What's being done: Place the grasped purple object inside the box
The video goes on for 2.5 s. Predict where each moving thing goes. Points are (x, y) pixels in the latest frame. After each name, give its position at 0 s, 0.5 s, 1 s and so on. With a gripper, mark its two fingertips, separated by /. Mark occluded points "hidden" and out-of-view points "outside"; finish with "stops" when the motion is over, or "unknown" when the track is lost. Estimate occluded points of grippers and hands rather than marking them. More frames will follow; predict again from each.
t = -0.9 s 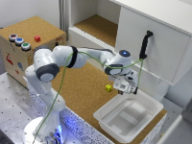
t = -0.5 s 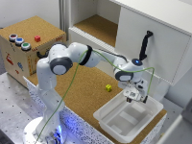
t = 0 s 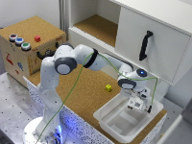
gripper: (136, 103)/(132, 101) (135, 102)/(131, 101) (140, 96)/(130, 94) (134, 83)/(122, 80) (121, 81)/(110, 76) (115, 79)/(105, 75)

